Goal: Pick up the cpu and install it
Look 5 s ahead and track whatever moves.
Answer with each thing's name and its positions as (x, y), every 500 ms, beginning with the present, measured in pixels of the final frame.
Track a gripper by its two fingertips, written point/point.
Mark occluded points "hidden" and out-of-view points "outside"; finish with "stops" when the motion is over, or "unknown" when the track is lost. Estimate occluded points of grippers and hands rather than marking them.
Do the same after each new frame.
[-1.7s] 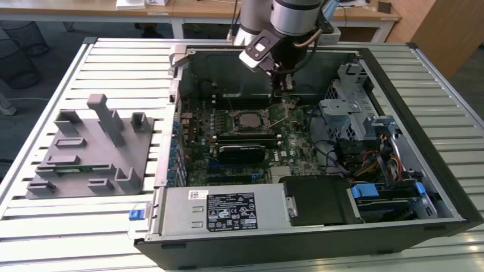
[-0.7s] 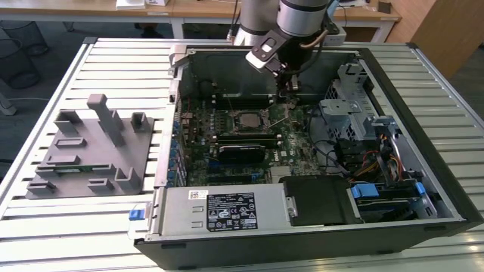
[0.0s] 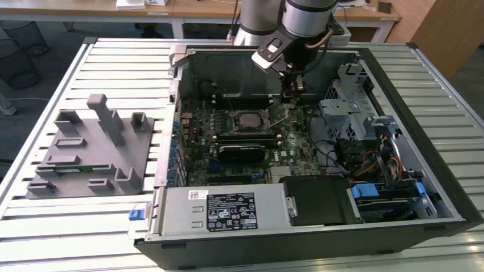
gripper: (283, 106)/(283, 106) (285, 106)/(285, 106) (287, 106)/(287, 106) (290, 106)/(290, 106) (292, 106)/(292, 106) (293, 107)/(293, 107) (293, 109)/(293, 109) (292, 110)/(292, 110) (289, 111)/(289, 110) (285, 111)/(285, 111) (281, 111)/(281, 111)

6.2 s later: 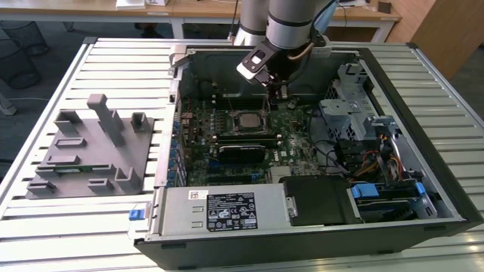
metal CPU socket cover: (265, 109) (263, 109) (260, 109) (257, 111) (254, 113) (252, 115) (250, 118) stops
gripper: (271, 113)/(271, 112) (268, 113)/(268, 113) (264, 114)/(264, 114) (259, 115)/(259, 115) (255, 116)/(255, 116) (251, 117)/(251, 117) (247, 118)/(247, 118) (244, 119)/(244, 118) (242, 119)/(242, 119) stops

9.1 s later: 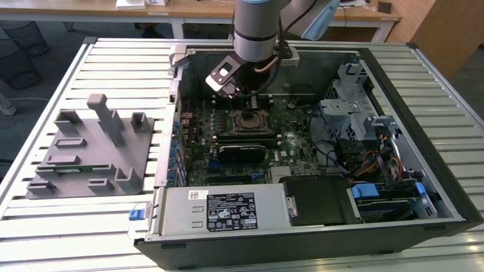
gripper: (247, 121)/(247, 121) (247, 121)/(247, 121) (247, 120)/(247, 120) (247, 119)/(247, 119) (247, 118)/(247, 118) (248, 117)/(248, 117) (248, 116)/(248, 116) (248, 115)/(248, 115) (248, 113)/(248, 113) (248, 110)/(248, 110) (249, 107)/(249, 107)

